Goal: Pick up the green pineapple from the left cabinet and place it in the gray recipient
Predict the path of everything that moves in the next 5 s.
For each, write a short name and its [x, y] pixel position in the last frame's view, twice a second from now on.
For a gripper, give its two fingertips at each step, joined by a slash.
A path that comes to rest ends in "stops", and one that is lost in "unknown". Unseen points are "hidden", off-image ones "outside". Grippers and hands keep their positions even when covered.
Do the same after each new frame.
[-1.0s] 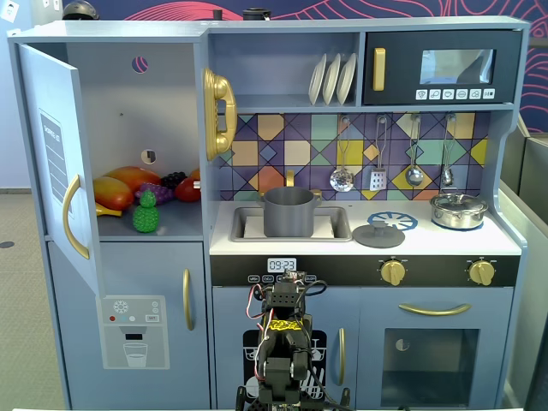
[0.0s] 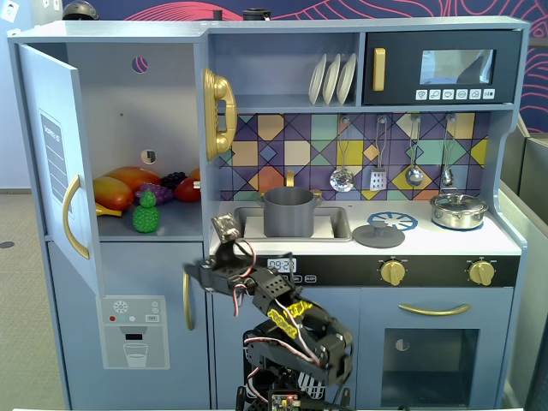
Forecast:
green toy pineapple: [146, 212] [146, 212] [146, 212] [146, 212] [146, 212] [148, 212] [156, 205] [169, 193] [236, 172] [280, 161] hidden
black robot gripper: [182, 268]/[185, 265] [157, 243]/[167, 239] [137, 230]/[173, 221] [130, 225]/[167, 216] [123, 224]/[162, 214] [126, 220]/[159, 212] [140, 213]/[165, 205] [152, 201]/[179, 192] [221, 179]/[248, 174] [268, 170]/[294, 170] [272, 181]/[297, 181]

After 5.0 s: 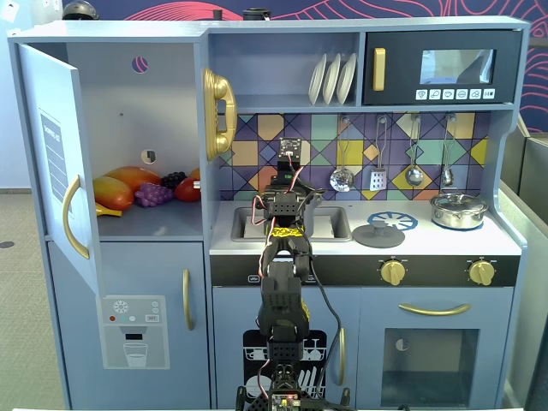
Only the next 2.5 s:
black robot gripper: [272, 181]/[297, 181] [266, 184]/[298, 183] [265, 176]/[294, 175] [280, 225]/[289, 225] [284, 276]/[288, 276] [284, 288]/[289, 288]

